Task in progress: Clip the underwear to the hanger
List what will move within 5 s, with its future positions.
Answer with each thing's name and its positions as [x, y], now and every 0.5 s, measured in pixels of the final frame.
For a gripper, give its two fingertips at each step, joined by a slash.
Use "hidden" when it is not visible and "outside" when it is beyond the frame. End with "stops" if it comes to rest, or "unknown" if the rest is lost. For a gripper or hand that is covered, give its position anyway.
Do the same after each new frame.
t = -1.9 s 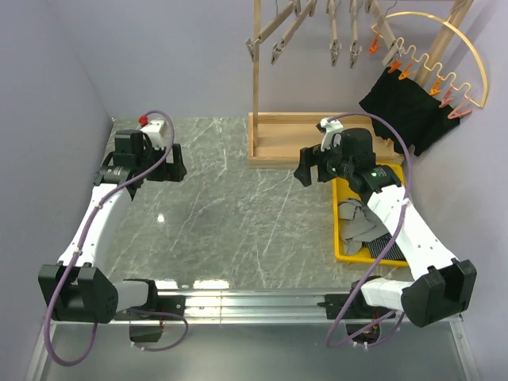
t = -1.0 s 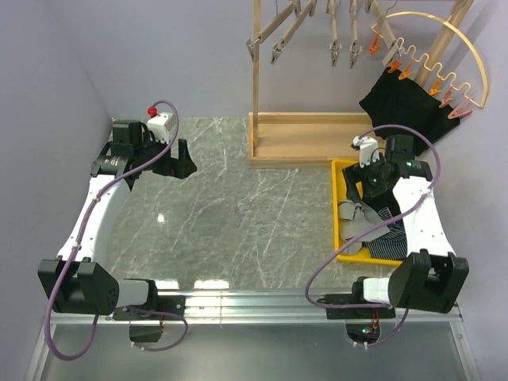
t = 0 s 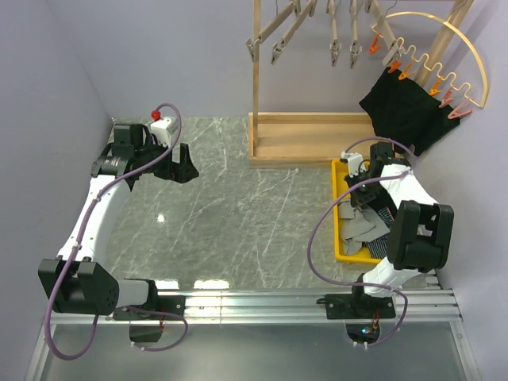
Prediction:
grey underwear: [360, 225] [350, 193] [282, 211] [275, 223] [270, 235] [267, 242] [268, 242] [267, 242] [265, 239] [275, 240] [292, 240]
robot's left gripper: [176, 166]/[198, 173] [171, 165]/[191, 168] [159, 164]/[177, 163] [158, 172]/[177, 174] [181, 188]/[198, 194] [182, 188]/[201, 196] [181, 189]/[200, 196] [181, 189]/[201, 196] [181, 189]/[201, 196] [198, 192]/[216, 202] [239, 208]/[249, 219]
robot's right gripper: [353, 205]/[353, 205] [352, 167]/[352, 167] [286, 185]/[286, 185] [258, 206]/[258, 206] [280, 227]/[280, 227] [289, 223]/[298, 213] [277, 230]/[281, 225] [272, 233]/[277, 229] [257, 209]/[257, 209] [308, 226]/[308, 226] [325, 222]/[325, 222]

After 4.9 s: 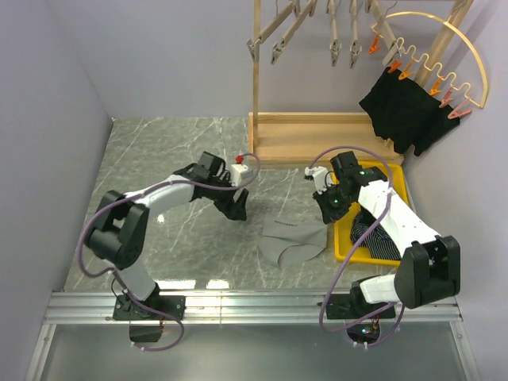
grey underwear: [291, 241] [295, 233] [272, 222] [247, 217] [239, 226] [257, 233] [255, 228] [252, 223] [248, 218] [251, 220] [255, 221]
robot's left gripper: [235, 206]/[246, 218] [261, 211]/[268, 218] [274, 221]/[274, 221] [213, 189]/[213, 189] [223, 225]/[225, 226] [227, 204]/[235, 211] [237, 224]/[242, 232] [235, 220]/[235, 220] [218, 208]/[218, 208] [208, 173]/[219, 179] [203, 195]/[216, 206]
robot's right gripper: [325, 222]/[325, 222] [316, 207]/[316, 207] [304, 207]/[304, 207] [255, 198]/[255, 198] [284, 214]/[284, 214] [295, 224]/[295, 224] [297, 229]/[297, 229] [294, 228]/[294, 228] [286, 217]/[286, 217] [275, 197]/[275, 197] [280, 207]/[280, 207]

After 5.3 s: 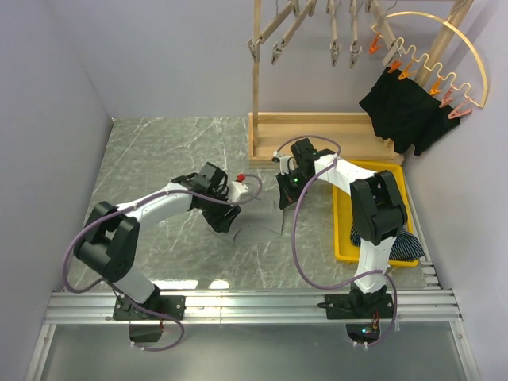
grey underwear: [257, 221] [253, 225] [246, 230] stops
robot's left gripper: [220, 219]/[227, 230] [230, 248]/[230, 248] [228, 201]/[231, 204] [225, 199]/[231, 203] [228, 200]/[233, 205] [234, 206]/[234, 206] [236, 231]/[240, 238] [231, 209]/[235, 217] [231, 211]/[234, 217] [234, 215]/[234, 215] [233, 215]/[235, 218]
robot's right gripper: [281, 208]/[281, 208] [284, 210]/[284, 210] [286, 215]/[286, 215] [285, 218]/[285, 218] stops

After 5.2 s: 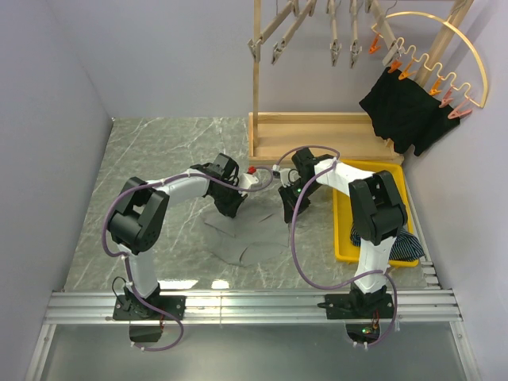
grey underwear: [245, 232] [245, 232] [245, 232] [245, 232] [245, 232] [244, 230] [243, 224] [243, 215] [245, 215] [248, 217] [250, 218]
robot's left gripper: [234, 216]/[235, 216] [229, 209]/[229, 209] [235, 210]/[239, 215] [235, 215]/[238, 219] [233, 215]/[234, 216] [227, 211]/[227, 211] [211, 171]/[216, 174] [195, 174]/[207, 180] [208, 194]/[215, 208] [236, 228]/[235, 240] [240, 239]/[240, 239]
robot's right gripper: [286, 221]/[286, 221] [287, 221]/[287, 221] [287, 221]/[287, 221] [287, 221]/[287, 221] [287, 222]/[287, 222] [287, 223]/[287, 223] [287, 222]/[287, 222] [290, 203]/[290, 203] [292, 193]/[296, 192] [300, 195]/[304, 194] [302, 195]/[305, 195]

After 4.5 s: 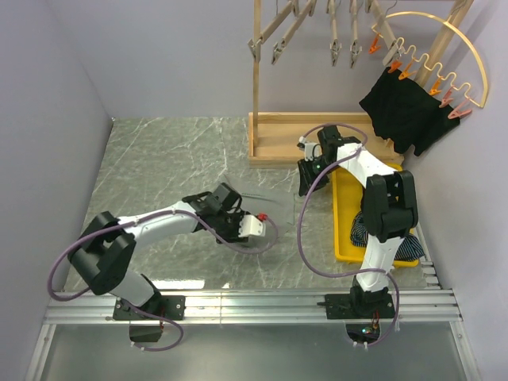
grey underwear: [248, 217] [250, 219] [249, 235] [248, 240] stops
robot's left gripper: [237, 230]/[236, 241] [241, 239]/[241, 239] [250, 265]/[249, 271] [229, 193]/[233, 199] [214, 197]/[217, 201] [213, 200]/[218, 206] [214, 204]/[214, 204] [210, 203]/[216, 207] [209, 202]/[216, 207] [208, 196]/[215, 200] [211, 198]/[218, 202]
robot's right gripper: [300, 195]/[304, 194] [302, 195]/[305, 195] [303, 197]/[305, 197] [301, 197]/[303, 197] [291, 205]/[294, 204] [290, 208]/[292, 208] [288, 208]/[291, 208] [287, 208]/[291, 207] [289, 204]/[293, 203] [286, 204]/[290, 204] [284, 205]/[288, 204]

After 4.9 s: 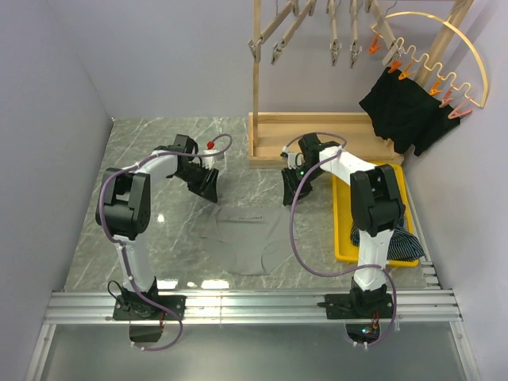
robot's left gripper: [211, 198]/[217, 201] [214, 200]/[220, 203] [213, 204]/[219, 207] [216, 208]/[216, 208] [209, 207]/[209, 207] [205, 203]/[205, 203] [206, 200]/[207, 201] [202, 194]/[209, 196] [213, 194]/[217, 201] [244, 258]/[243, 268] [248, 262]/[247, 270]
robot's right gripper: [284, 205]/[288, 204] [284, 208]/[289, 207] [286, 211]/[292, 210] [288, 211]/[288, 211] [293, 213]/[293, 213] [293, 211]/[293, 211] [292, 206]/[292, 206] [290, 203]/[295, 202] [296, 194]/[306, 193] [306, 192]/[315, 193] [308, 195]/[317, 196]

